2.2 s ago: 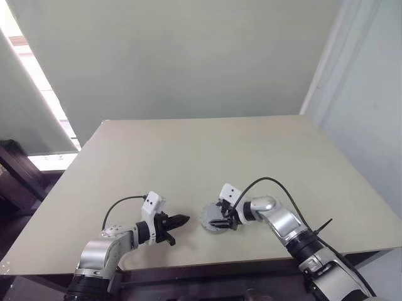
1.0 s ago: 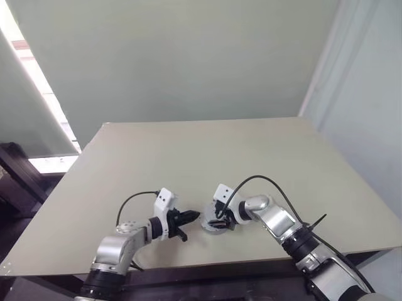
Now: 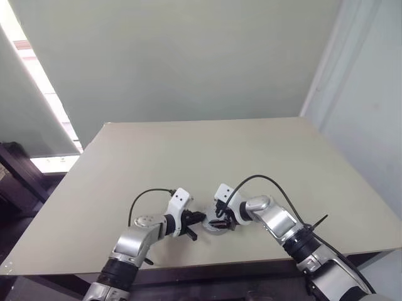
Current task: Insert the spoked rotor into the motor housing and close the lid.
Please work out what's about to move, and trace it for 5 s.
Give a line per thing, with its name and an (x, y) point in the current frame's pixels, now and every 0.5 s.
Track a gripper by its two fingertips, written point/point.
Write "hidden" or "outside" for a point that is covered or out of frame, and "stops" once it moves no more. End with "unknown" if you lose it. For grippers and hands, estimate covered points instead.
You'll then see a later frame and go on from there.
right gripper: (209, 223)/(214, 204) (209, 225)/(215, 203) (213, 212)/(224, 198) (220, 202)/(229, 199) (220, 205)/(229, 209) (216, 209)/(228, 219) (211, 210)/(223, 221) (207, 210)/(219, 221) (206, 211)/(218, 221) (207, 212)/(218, 221) (210, 212)/(217, 219)

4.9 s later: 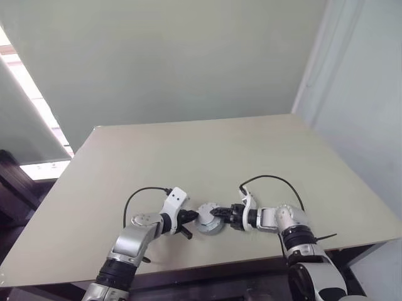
round gray lid: (209, 216) (209, 216) (208, 217) (206, 215) (203, 210) (200, 206) (200, 202) (197, 201) (199, 199) (198, 199) (182, 189)
gray motor housing: (210, 221) (210, 221) (209, 221) (206, 218) (204, 213) (201, 208) (201, 205) (198, 204) (199, 203) (199, 203) (182, 192)
left gripper: (199, 214)/(197, 213) (199, 214)/(197, 213) (198, 214)/(187, 209) (194, 210)/(179, 209) (188, 203)/(178, 210) (182, 197)/(178, 211) (190, 198)/(187, 215) (198, 194)/(193, 216) (197, 193)/(193, 206) (197, 192)/(193, 206) (179, 182)/(178, 196)
right gripper: (210, 212)/(217, 219) (210, 212)/(217, 219) (209, 213)/(216, 219) (208, 210)/(214, 218) (207, 205)/(211, 215) (207, 201)/(209, 212) (206, 197)/(209, 208) (203, 196)/(206, 208) (203, 193)/(207, 206) (200, 189)/(208, 208) (206, 188)/(214, 199)

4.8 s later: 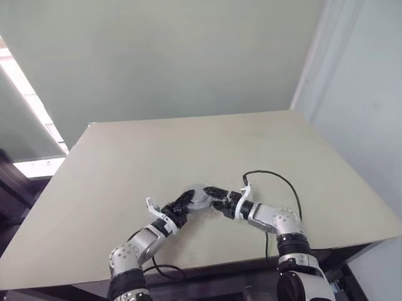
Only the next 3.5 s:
round gray lid: (198, 196) (157, 177) (145, 187) (138, 192) (134, 195) stops
gray motor housing: (199, 199) (158, 181) (147, 191) (140, 196) (136, 199) stops
left gripper: (195, 190)/(192, 204) (156, 171)/(156, 184) (145, 181)/(146, 193) (138, 184)/(139, 197) (128, 189)/(131, 200) (127, 191)/(129, 197) (163, 194)/(155, 194) (199, 198)/(182, 191)
right gripper: (203, 189)/(212, 204) (211, 187)/(217, 191) (211, 191)/(217, 194) (207, 197)/(218, 198) (203, 201)/(218, 199) (211, 202)/(227, 198) (230, 202)/(248, 194) (249, 201)/(268, 191)

